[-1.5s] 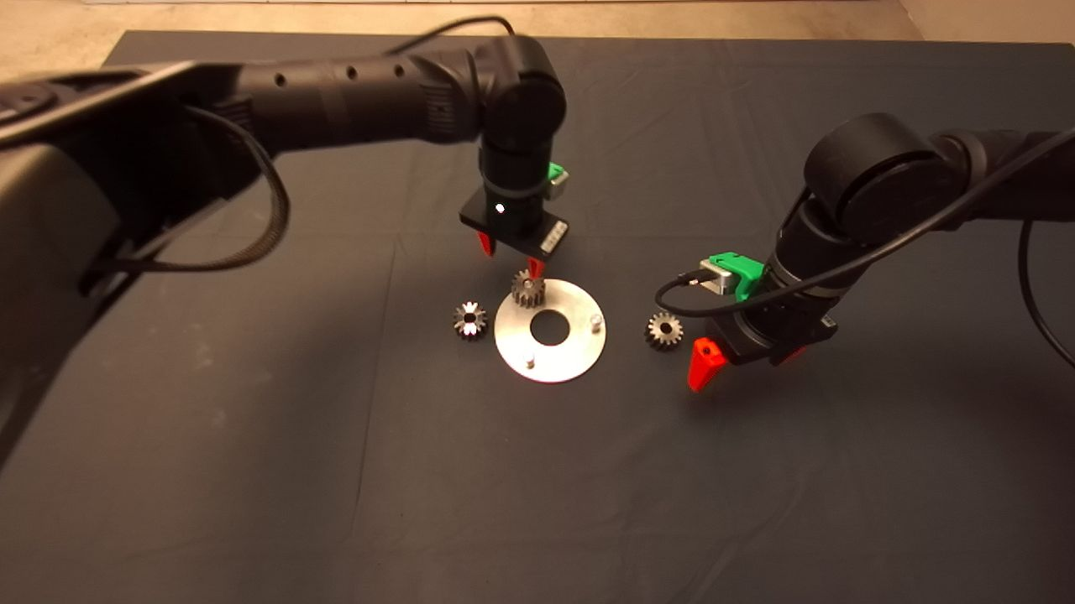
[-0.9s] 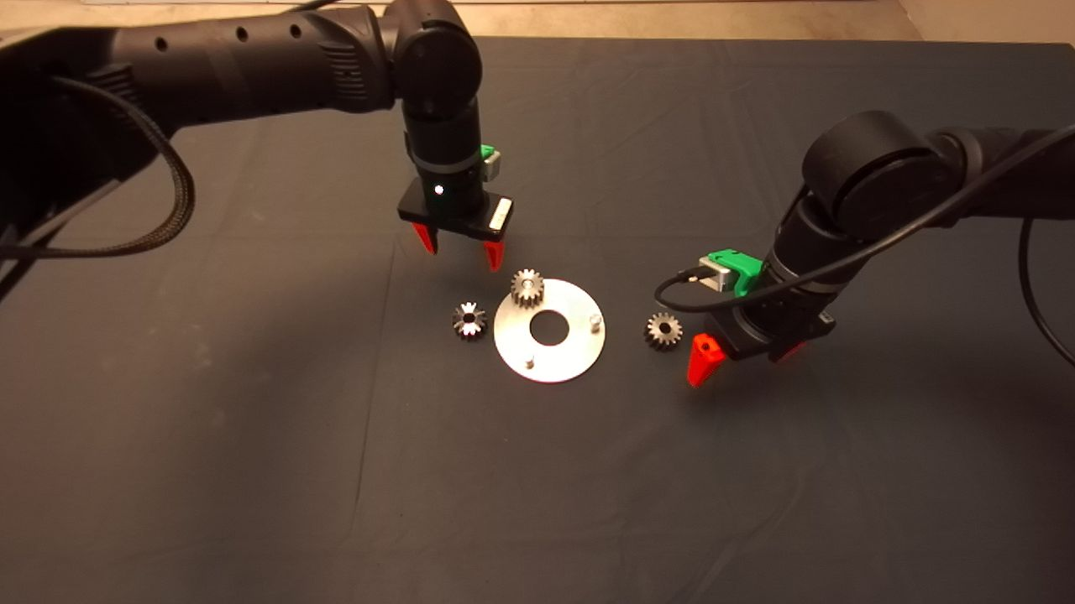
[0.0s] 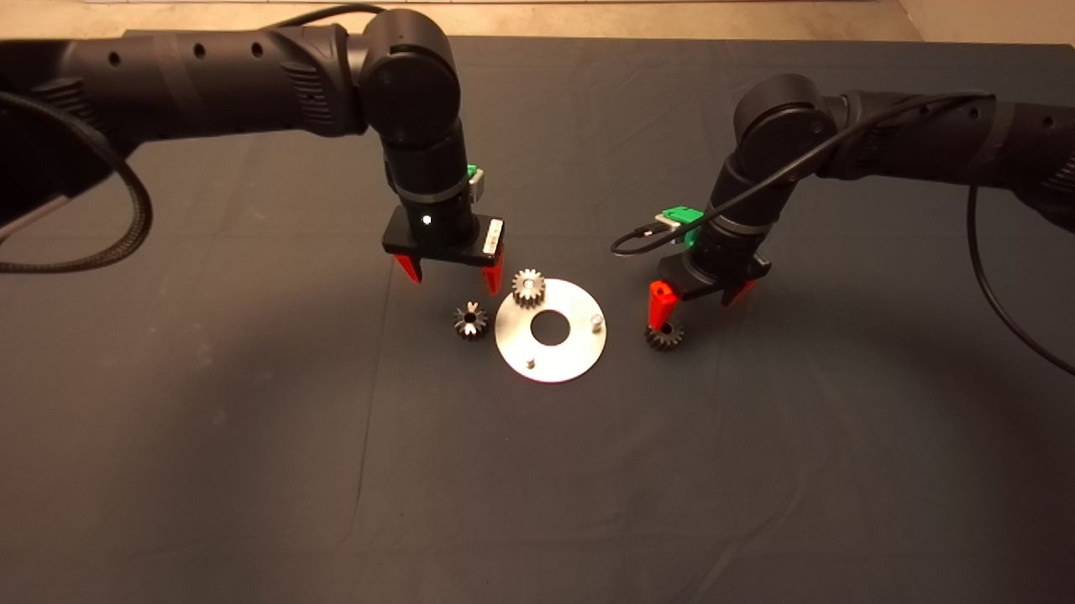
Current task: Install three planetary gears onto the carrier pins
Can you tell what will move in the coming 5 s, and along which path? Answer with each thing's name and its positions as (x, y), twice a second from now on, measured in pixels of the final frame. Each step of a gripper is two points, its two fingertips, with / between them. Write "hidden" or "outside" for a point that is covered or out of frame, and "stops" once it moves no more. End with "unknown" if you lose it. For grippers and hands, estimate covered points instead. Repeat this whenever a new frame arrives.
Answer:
robot's left gripper: (426, 283)/(488, 288) (409, 281)/(469, 285) (414, 292)/(472, 295) (423, 291)/(479, 294) (426, 299)/(483, 302) (438, 306)/(495, 309) (445, 315)/(502, 319) stops
robot's right gripper: (659, 324)/(722, 305) (644, 321)/(706, 300) (637, 320)/(698, 299) (633, 329)/(694, 307) (623, 337)/(683, 315) stops

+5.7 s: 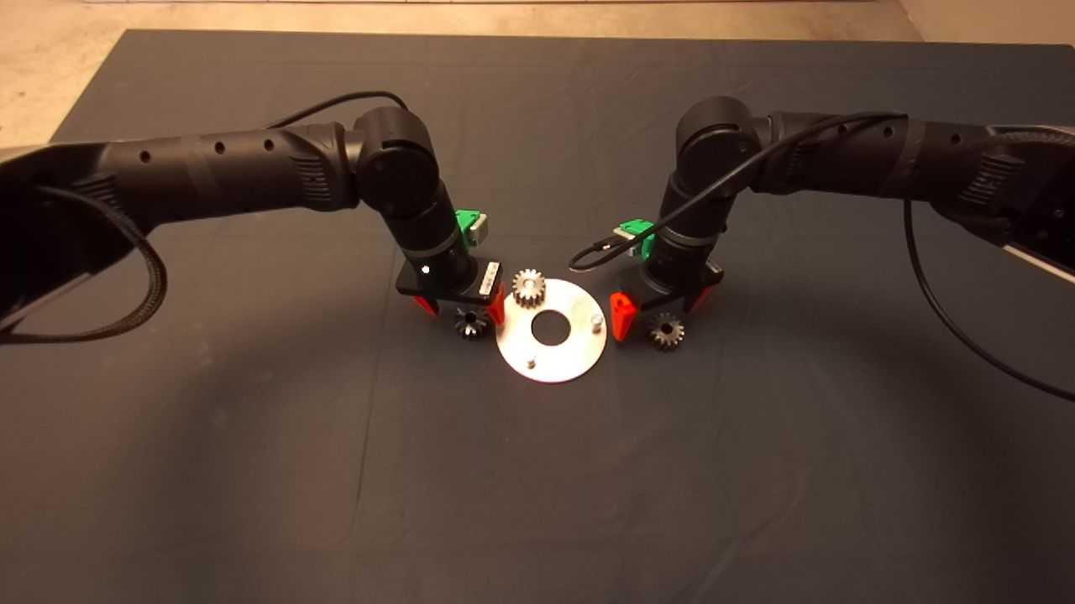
robot's left gripper: (444, 315)/(497, 320) (444, 322)/(497, 327) (450, 325)/(498, 330) (460, 330)/(501, 335) (460, 331)/(500, 335) (459, 325)/(496, 329) (459, 325)/(496, 329) (460, 326)/(497, 330) (462, 326)/(495, 329) (475, 330)/(509, 334) (476, 330)/(505, 332)

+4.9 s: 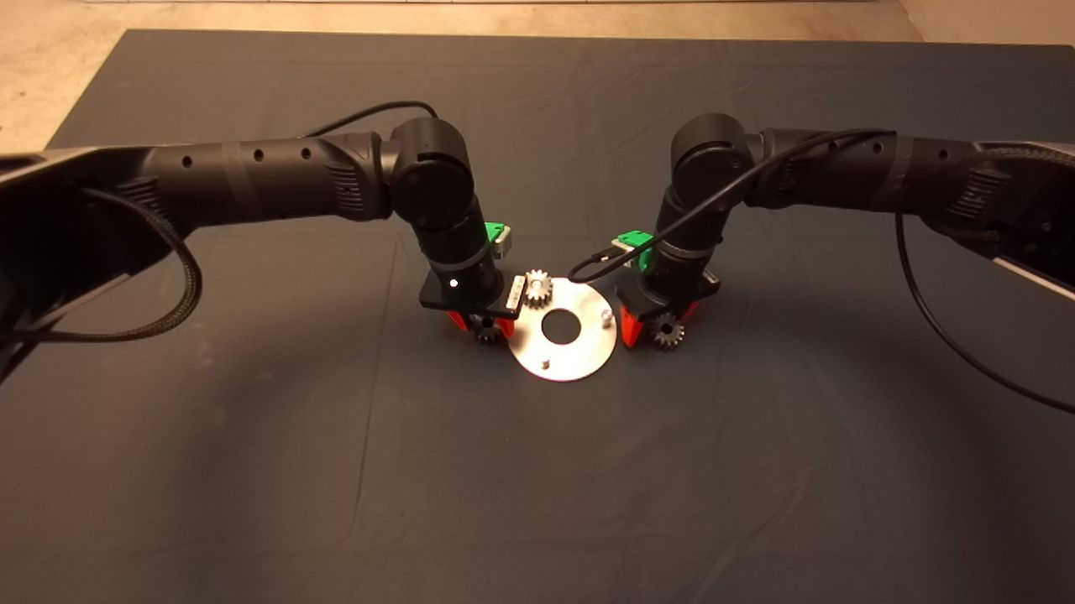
small metal gear: (485, 329) (485, 329) (484, 329) (478, 329) (473, 329) (470, 329) (464, 329) (462, 335) (469, 347) (472, 351) (488, 352)
small metal gear: (665, 331) (665, 331) (663, 334) (666, 335) (668, 335) (669, 336) (669, 336) (668, 330) (665, 319) (656, 308) (648, 300)
robot's left gripper: (476, 330)/(507, 333) (476, 330)/(502, 333) (477, 330)/(500, 333) (469, 330)/(490, 332) (468, 331)/(484, 332) (465, 335)/(481, 337) (459, 315)/(474, 317) (460, 342)/(476, 345) (466, 350)/(483, 353) (468, 352)/(484, 356) (486, 356)/(501, 359)
robot's right gripper: (632, 340)/(672, 324) (635, 339)/(669, 326) (640, 338)/(668, 327) (643, 338)/(668, 328) (648, 335)/(671, 326) (647, 335)/(669, 326) (648, 335)/(670, 326) (646, 335)/(669, 326) (646, 317)/(669, 308) (637, 309)/(659, 300) (630, 300)/(652, 291)

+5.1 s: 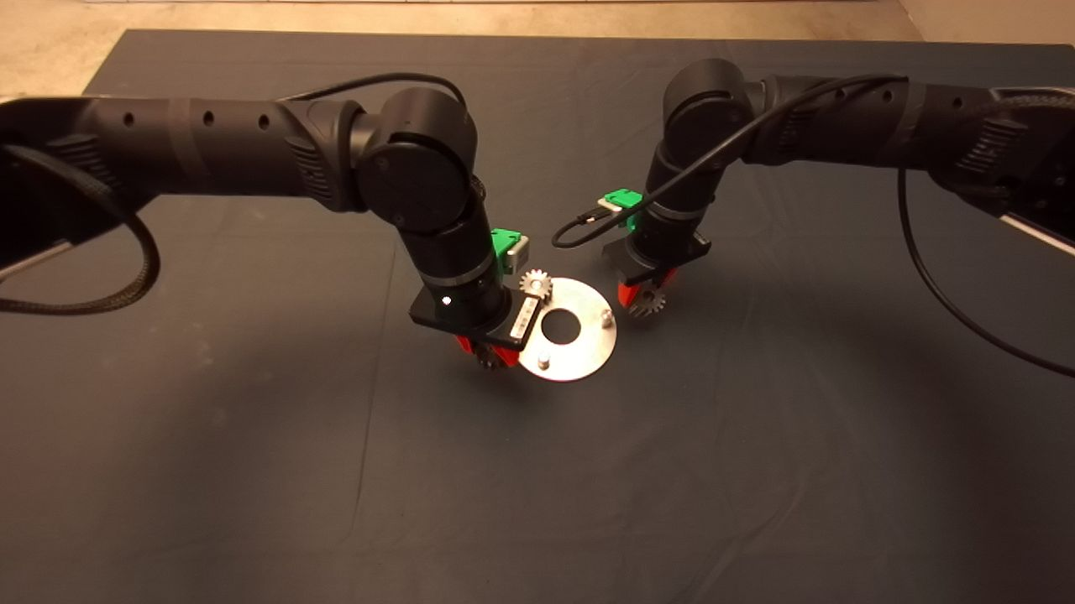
small metal gear: (490, 352) (509, 354) (526, 355) stops
small metal gear: (647, 299) (640, 289) (635, 280) (633, 279) (632, 279) (624, 280) (623, 280) (622, 285) stops
robot's left gripper: (488, 356)/(504, 359) (507, 357)/(523, 360) (523, 355)/(539, 358) (523, 349)/(539, 352) (525, 350)/(541, 352) (526, 349)/(543, 352) (527, 344)/(543, 347) (527, 353)/(543, 356) (528, 348)/(544, 351) (530, 351)/(546, 353) (520, 350)/(535, 353)
robot's right gripper: (627, 300)/(650, 290) (618, 289)/(641, 280) (618, 279)/(641, 269) (616, 277)/(638, 267) (615, 276)/(638, 267) (607, 280)/(629, 269) (606, 280)/(628, 270) (604, 284)/(626, 273) stops

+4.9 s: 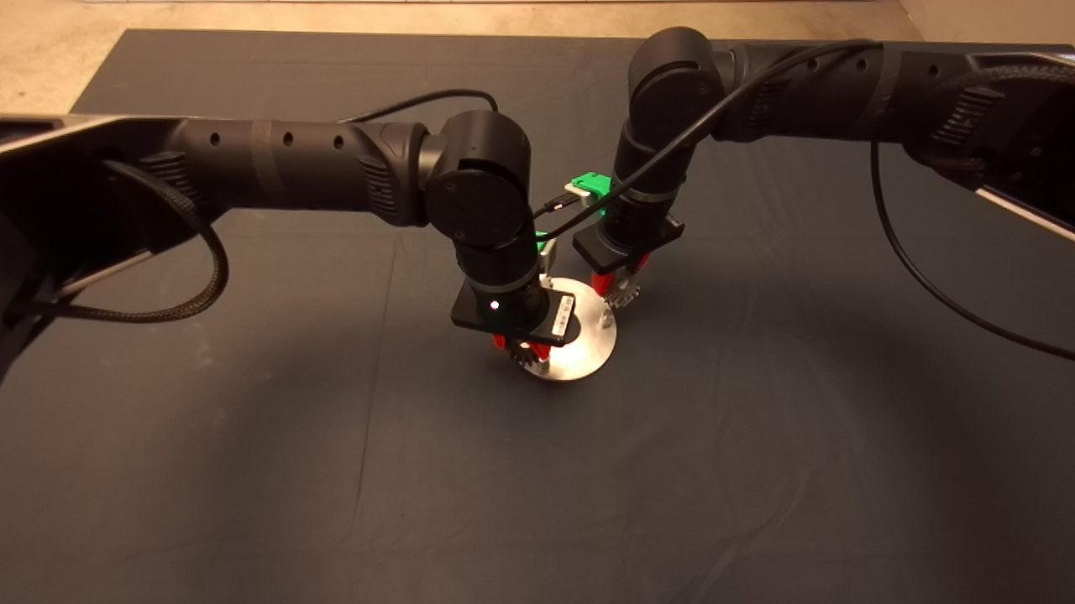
small metal gear: (621, 289) (623, 293) (624, 298) (626, 302) (631, 300) (641, 296) stops
robot's left gripper: (519, 350)/(535, 353) (520, 350)/(535, 353) (517, 351)/(533, 353) (517, 361)/(533, 364) (517, 358)/(532, 360) (520, 354)/(536, 357) (521, 354)/(536, 357) (528, 353)/(543, 355) (536, 357)/(552, 359) stops
robot's right gripper: (602, 289)/(624, 278) (602, 296)/(624, 284) (604, 301)/(626, 289) (605, 302)/(627, 290) (609, 301)/(630, 289) (621, 297)/(643, 286) stops

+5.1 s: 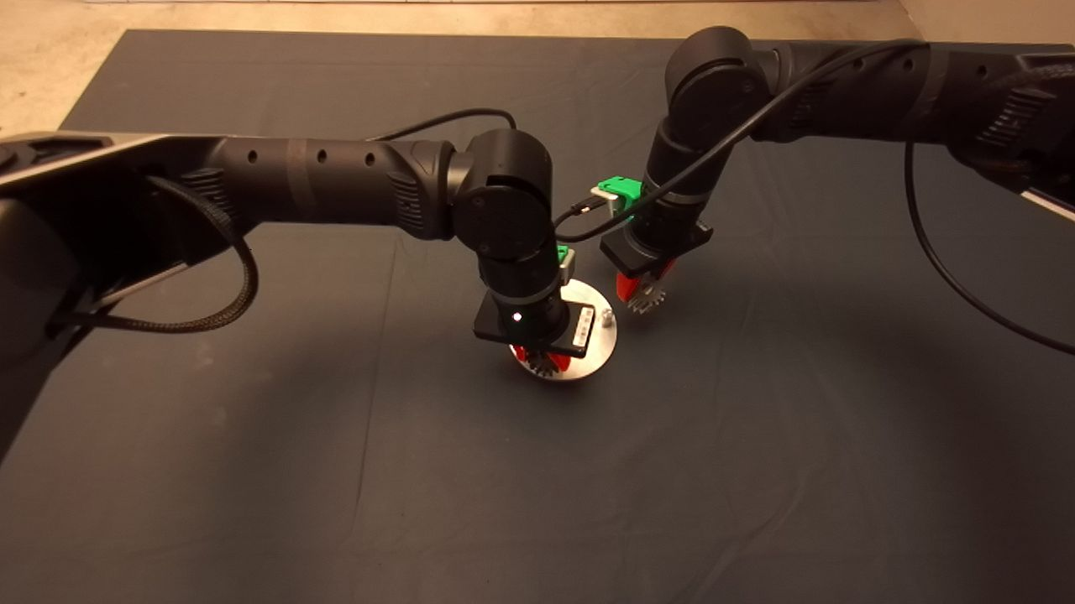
small metal gear: (647, 295) (647, 295) (647, 295) (647, 295) (646, 296) (646, 296) (645, 297) (632, 304) (617, 305) (605, 306) (602, 307)
robot's left gripper: (540, 362)/(556, 365) (539, 360)/(555, 362) (543, 360)/(559, 363) (541, 360)/(557, 362) (536, 358)/(556, 362) (532, 357)/(557, 361) (504, 356)/(538, 361) (444, 362)/(486, 367) (399, 368)/(447, 374) (386, 365)/(434, 371) (384, 357)/(437, 366)
robot's right gripper: (627, 295)/(649, 284) (627, 295)/(649, 284) (627, 295)/(649, 284) (627, 295)/(649, 284) (627, 295)/(649, 284) (627, 295)/(649, 284) (628, 295)/(650, 284) (614, 303)/(636, 292) (601, 309)/(623, 298) (587, 307)/(609, 296) (584, 307)/(605, 296)

